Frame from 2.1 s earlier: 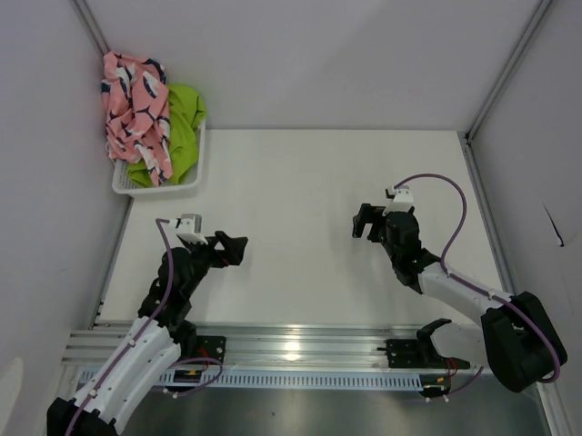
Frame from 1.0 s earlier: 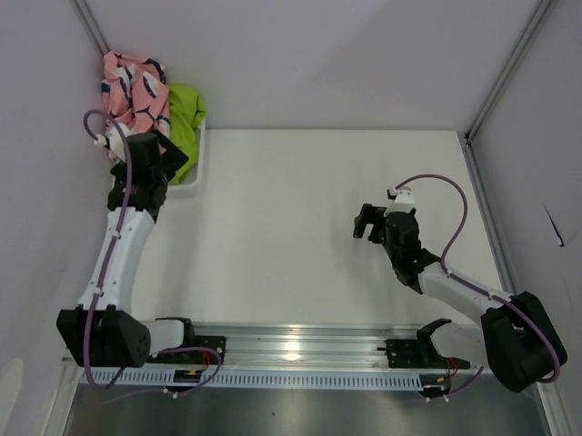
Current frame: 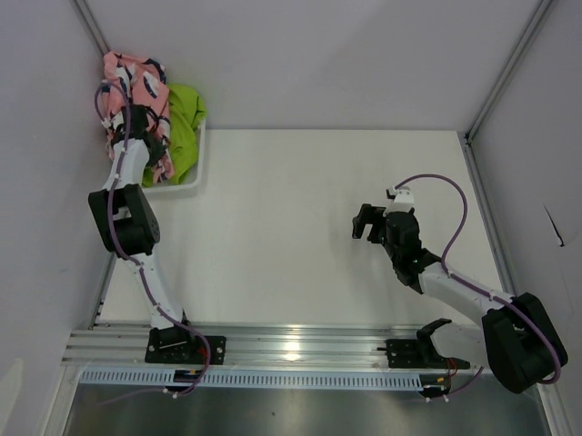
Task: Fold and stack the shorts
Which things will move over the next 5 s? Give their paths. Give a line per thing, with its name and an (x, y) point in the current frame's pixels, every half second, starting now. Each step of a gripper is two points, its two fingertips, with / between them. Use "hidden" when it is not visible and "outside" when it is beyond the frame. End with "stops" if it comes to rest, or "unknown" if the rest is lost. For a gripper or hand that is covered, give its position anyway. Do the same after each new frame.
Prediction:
pink shark-print shorts: (136, 113) (136, 103) (221, 143) (284, 225) (293, 278) stops
robot's left gripper: (156, 161)/(159, 158) (144, 127)/(144, 127) (204, 71)/(204, 71) (249, 131)/(249, 131) (241, 174)/(267, 160) (240, 237)/(267, 232) (235, 252)/(262, 250) (235, 256)/(262, 254) (241, 257)/(268, 256) (249, 258)/(276, 256) (250, 257)/(277, 254)
robot's right gripper: (355, 219)/(383, 221) (355, 218)/(383, 220) (355, 217)/(384, 219) (359, 212)/(388, 215) (356, 215)/(383, 217) (339, 221)/(363, 222) (340, 222)/(356, 225) (342, 215)/(342, 215) (317, 208)/(331, 209) (309, 321)/(329, 317) (288, 350)/(306, 352)

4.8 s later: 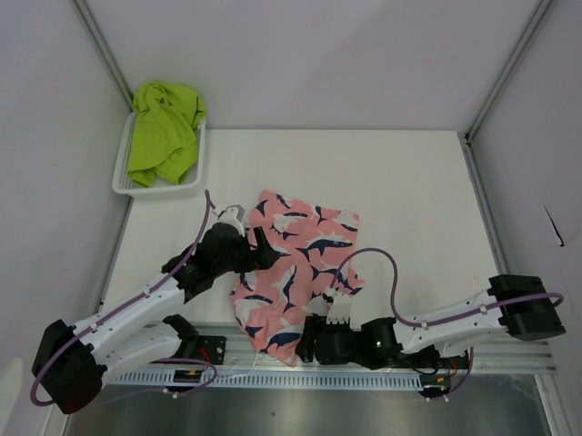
pink shark-print shorts: (294, 274) (292, 273) (307, 265) (308, 261) (305, 261) (305, 261) (305, 263) (304, 265) (303, 266) (302, 270) (281, 281)
robot's left gripper: (250, 258)/(277, 255) (249, 256)/(276, 253) (257, 256)/(284, 253) (267, 219)/(296, 216) (304, 185)/(331, 188) (320, 189)/(344, 195) (327, 195)/(347, 200) (331, 198)/(342, 200) (335, 206)/(335, 206) (311, 218)/(311, 218) (244, 243)/(244, 243)
robot's right gripper: (297, 349)/(320, 348) (287, 348)/(289, 349) (348, 303)/(348, 303) (339, 298)/(339, 298) (347, 314)/(347, 314) (347, 313)/(347, 313) (346, 313)/(346, 313) (341, 316)/(341, 316) (341, 317)/(341, 317) (347, 320)/(347, 320) (359, 286)/(359, 286)

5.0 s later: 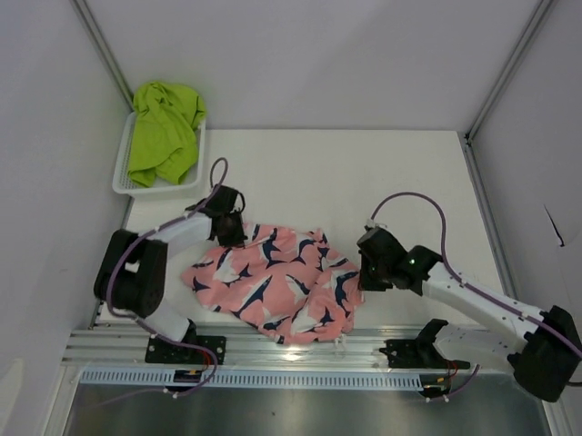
pink shark-print shorts: (280, 282) (276, 278) (276, 278) (276, 278) (276, 277) (277, 260) (276, 198) (288, 209) (302, 224) (312, 238) (293, 248)
robot's left gripper: (244, 244)/(244, 244) (216, 224)/(241, 213) (227, 218)/(247, 209) (235, 218)/(253, 210) (247, 214)/(247, 214) (244, 185)/(244, 185) (193, 139)/(193, 139) (84, 162)/(84, 162) (149, 87)/(149, 87) (216, 152)/(216, 152) (164, 129)/(164, 129)
robot's right gripper: (359, 286)/(359, 286) (354, 260)/(354, 260) (356, 261)/(356, 261) (354, 262)/(354, 262) (355, 261)/(355, 261) (361, 258)/(361, 258) (348, 200)/(348, 200) (378, 210)/(378, 210) (374, 159)/(374, 159) (383, 174)/(383, 174) (380, 185)/(380, 185)

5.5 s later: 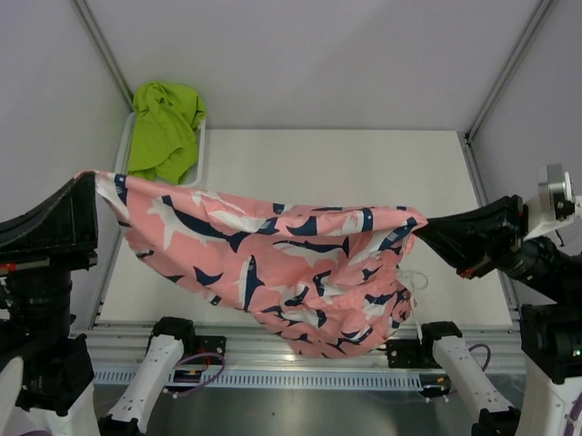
pink shark-print shorts: (276, 257) (271, 244) (295, 233) (277, 287) (258, 343) (253, 357) (283, 307) (318, 317) (315, 312) (316, 301) (318, 292)
robot's left gripper: (88, 164)/(88, 164) (204, 117)/(204, 117) (203, 139)/(203, 139) (101, 201)/(101, 201) outside (5, 261)/(5, 261) (172, 169)/(172, 169) (205, 170)/(205, 170) (240, 161)/(242, 161) (265, 191)/(281, 186) (266, 202)/(276, 199)
robot's right gripper: (410, 216)/(410, 216) (379, 177)/(379, 177) (382, 197)/(382, 197) (420, 259)/(420, 259) (452, 343)/(452, 343) (459, 351)/(459, 351) (416, 249)/(416, 249) (400, 241)/(400, 241) (388, 225)/(388, 225) (384, 206)/(384, 206) (381, 201)/(381, 201)

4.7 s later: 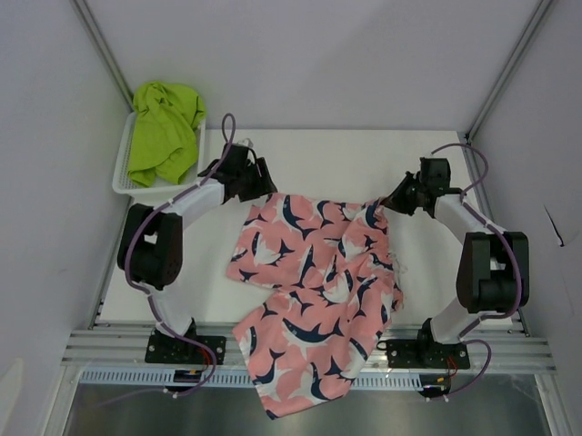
pink shark-print shorts: (317, 295) (319, 286) (323, 267) (323, 262) (323, 261) (328, 256) (335, 247) (334, 252) (334, 253) (333, 252) (312, 239)
robot's left gripper: (260, 196)/(276, 191) (272, 196)/(274, 196) (264, 176)/(265, 176) (245, 167)/(248, 166) (249, 176)/(267, 170) (252, 185)/(270, 180) (256, 201)/(275, 197) (255, 239)/(276, 236) (255, 250)/(276, 243) (267, 248)/(271, 245) (246, 213)/(246, 213)
robot's right gripper: (383, 203)/(383, 203) (379, 195)/(379, 195) (370, 167)/(375, 172) (377, 153)/(392, 164) (367, 181)/(374, 185) (384, 181)/(384, 181) (379, 168)/(388, 172) (379, 180)/(396, 187) (386, 211)/(402, 218) (385, 217)/(402, 225) (386, 218)/(401, 226)

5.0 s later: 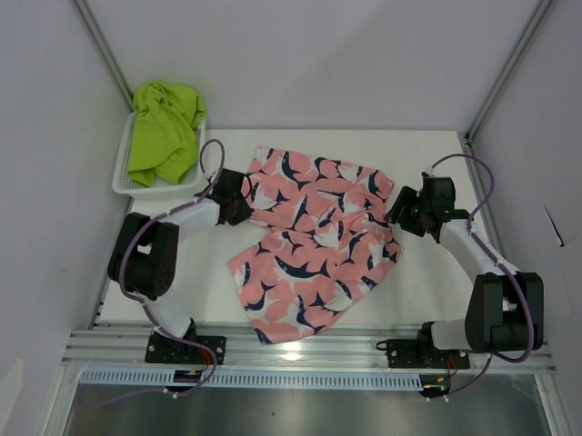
pink shark-print shorts: (314, 240) (294, 230) (293, 229) stops
robot's left gripper: (248, 216)/(248, 216) (247, 181)/(247, 181) (235, 195)/(253, 187) (303, 201)/(321, 199) (306, 206)/(321, 202) stops
robot's right gripper: (386, 218)/(401, 226) (371, 228)/(384, 234) (361, 241)/(372, 247) (363, 240)/(374, 246) (363, 241)/(374, 247) (356, 253)/(366, 257) (361, 252)/(371, 258) (362, 254)/(372, 260) (356, 260)/(363, 263) (350, 265)/(356, 268) (348, 276)/(348, 276)

